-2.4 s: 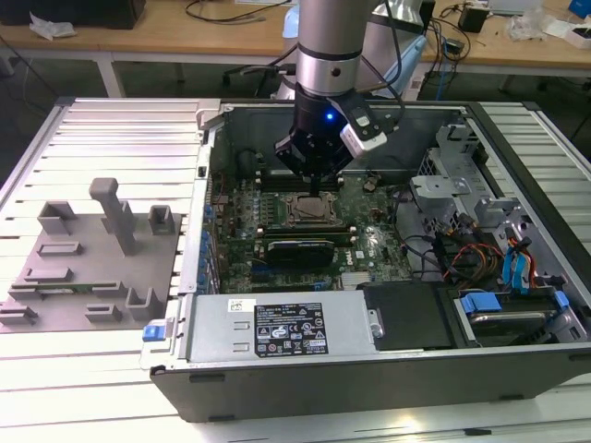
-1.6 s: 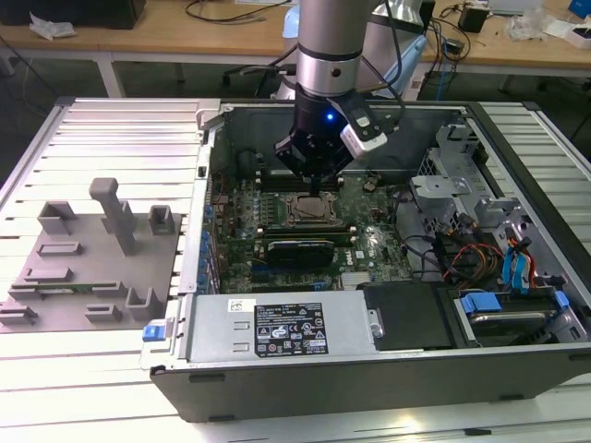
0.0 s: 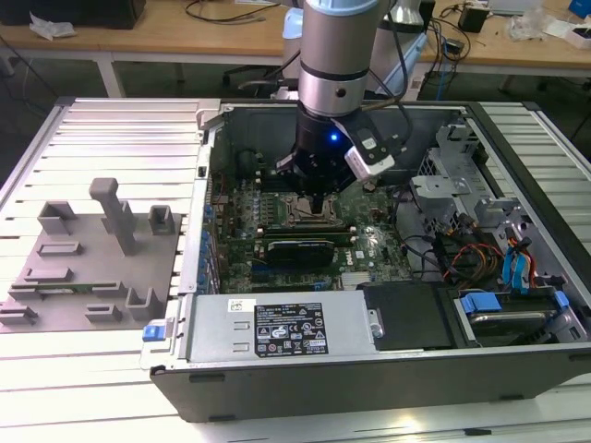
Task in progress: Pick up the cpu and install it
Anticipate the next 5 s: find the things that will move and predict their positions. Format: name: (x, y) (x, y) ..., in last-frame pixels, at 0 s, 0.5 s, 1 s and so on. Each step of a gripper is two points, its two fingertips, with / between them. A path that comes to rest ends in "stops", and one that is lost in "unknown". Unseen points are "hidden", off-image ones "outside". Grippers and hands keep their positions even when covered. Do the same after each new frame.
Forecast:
gripper: (315, 211)/(315, 211) (315, 213)/(314, 213) (313, 214)/(313, 214) (310, 215)/(310, 215) (308, 216)/(307, 216) (304, 217)/(304, 217) (301, 218)/(300, 219) (295, 221)/(295, 221) stops

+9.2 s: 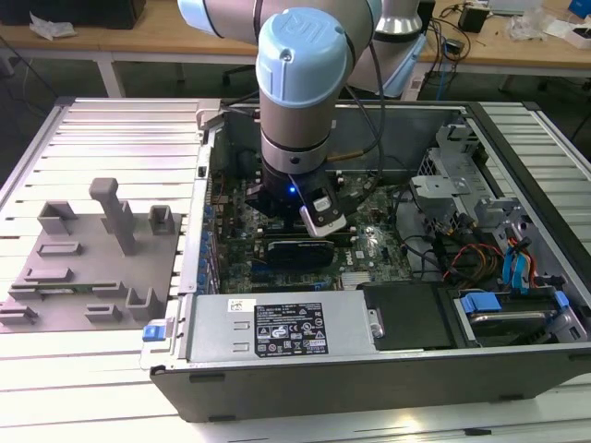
gripper: (289, 226)/(288, 226) (289, 226)/(288, 226) (288, 225)/(288, 225) (286, 224)/(286, 224) (286, 221)/(286, 221) (286, 222)/(286, 222) (286, 221)/(286, 221) (287, 215)/(286, 215) (287, 208)/(287, 208) (288, 199)/(288, 199) (292, 197)/(292, 197)

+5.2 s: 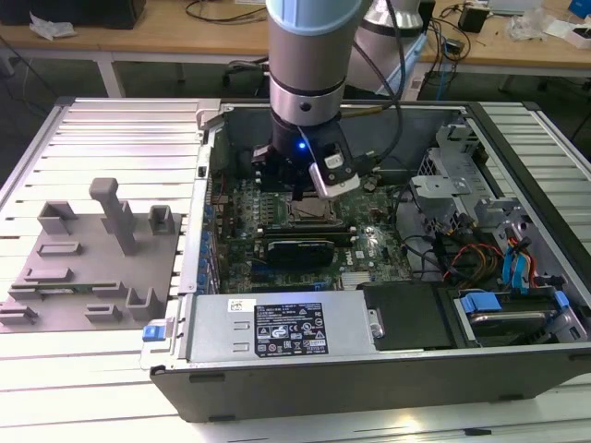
gripper: (298, 198)/(297, 198) (305, 199)/(305, 199) (306, 204)/(305, 204) (305, 210)/(304, 210) (296, 215)/(296, 215) (295, 219)/(295, 219) (294, 223)/(294, 223) stops

